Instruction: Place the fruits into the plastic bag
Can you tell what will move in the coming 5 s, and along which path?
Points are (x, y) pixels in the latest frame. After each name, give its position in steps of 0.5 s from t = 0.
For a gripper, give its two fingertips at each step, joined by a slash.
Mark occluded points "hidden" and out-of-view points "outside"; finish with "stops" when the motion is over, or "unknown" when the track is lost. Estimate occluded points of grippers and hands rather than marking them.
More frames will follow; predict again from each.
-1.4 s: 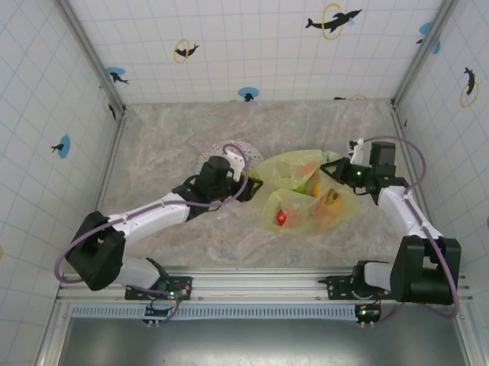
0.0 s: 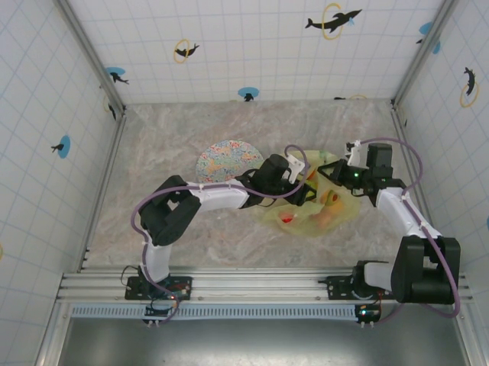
translucent yellow-green plastic bag: (309, 195) (309, 195) (308, 195) (308, 195) (308, 195) (308, 195) (306, 195) (300, 193) (295, 191) stops
yellow-green pear: (309, 192) (308, 193) (307, 195) (306, 196) (305, 198) (305, 199) (304, 199) (302, 202) (299, 204) (296, 207) hidden
red fruit: (286, 217) (284, 218) (283, 218) (283, 218) (283, 218) (283, 218) (283, 219) (283, 223) (283, 226) stops
round orange: (307, 172) (307, 172) (307, 172) (307, 172) (307, 172) (307, 172) (305, 172) (296, 171) (287, 171) stops
green fruit: hidden hidden (299, 189) (299, 189) (299, 189) (299, 189) (298, 189) (292, 191) (287, 192) (285, 194) hidden
yellow-orange fruit: (319, 188) (318, 188) (317, 188) (317, 188) (318, 188) (318, 188) (317, 188) (312, 186) (307, 185) hidden (306, 184)
robot's left gripper: (305, 188)/(318, 196) (303, 187)/(317, 196) (300, 179)/(315, 190) (270, 168)/(285, 180) (284, 174)/(299, 185) (290, 174)/(305, 183) (301, 174)/(307, 178) (298, 167)/(298, 167) (278, 165)/(278, 165) (269, 163)/(269, 163) (267, 161)/(267, 161)
robot's right gripper: (318, 169)/(318, 169) (318, 169)/(318, 169) (317, 170)/(317, 170) (317, 170)/(317, 170) (317, 170)/(317, 170) (316, 172)/(316, 172) (316, 172)/(316, 172) (314, 162)/(314, 162) (306, 157)/(318, 159) (284, 179)/(304, 173) (270, 219)/(288, 197)

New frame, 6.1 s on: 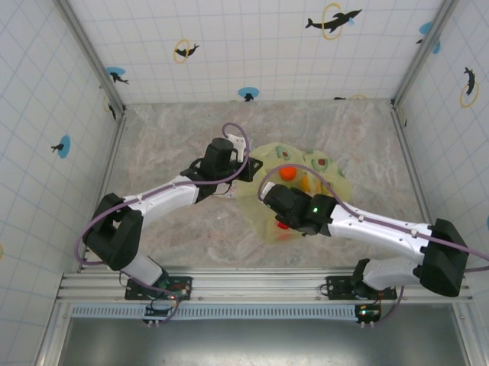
translucent yellow-green plastic bag: (291, 191) (288, 181) (288, 169) (291, 168) (305, 169) (307, 167) (310, 162) (313, 159) (312, 165) (313, 167) (315, 169)
yellow-green pear: hidden (289, 200) (285, 198) (282, 200) (292, 196) (296, 195) (300, 192) (305, 188) stops
red fruit: (283, 230) (274, 211) (262, 197) (260, 197) (273, 193) (278, 194) (283, 191) (286, 187) (285, 191) (285, 193) (284, 195)
round orange: (287, 172) (287, 170) (275, 174) (262, 181) (281, 178) (290, 176) (293, 173) (291, 174) (286, 178) (284, 177) (281, 177)
green fruit: hidden (280, 187) (275, 188) (267, 189) (279, 184) (282, 183) (285, 179) (289, 174) (288, 177) stops
yellow-orange fruit: (307, 184) (303, 179) (293, 180) (285, 185) (297, 179) (302, 177) (305, 173) stops
pink-red peach: hidden (313, 201) (308, 196) (304, 194) (313, 188) (315, 186) (318, 182) (323, 179) (321, 182) (318, 183) (316, 184)
robot's left gripper: (262, 164)/(262, 164) (261, 162)/(261, 162) (260, 149)/(260, 149) (254, 133)/(254, 133) (264, 143)/(264, 143) (271, 139)/(271, 139) (275, 136)/(275, 136) (272, 132)/(272, 132) (255, 141)/(268, 139) (210, 150)/(233, 150) (162, 172)/(189, 164)
robot's right gripper: (288, 200)/(288, 200) (295, 176)/(295, 176) (326, 142)/(326, 142) (345, 133)/(345, 133) (375, 133)/(375, 133) (371, 128)/(371, 128) (380, 122)/(380, 122) (374, 122)/(374, 122) (369, 127)/(383, 133) (381, 126)/(410, 137) (395, 148)/(423, 166)

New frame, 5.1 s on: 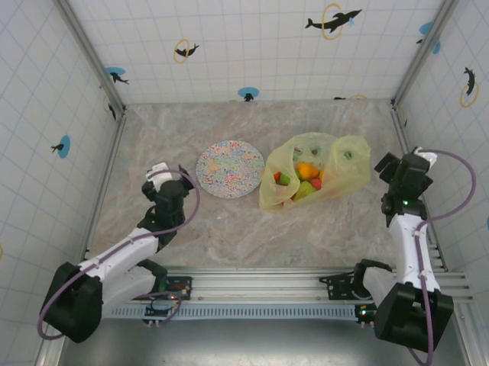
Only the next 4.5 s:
translucent yellow-green plastic bag: (315, 169) (314, 175) (314, 179) (312, 182) stops
robot's left gripper: (152, 176)/(179, 166) (135, 194)/(161, 183) (141, 195)/(167, 188) stops
robot's right gripper: (390, 156)/(417, 173) (355, 177)/(381, 188) (347, 184)/(372, 192) (341, 187)/(367, 193) (343, 185)/(370, 190) stops

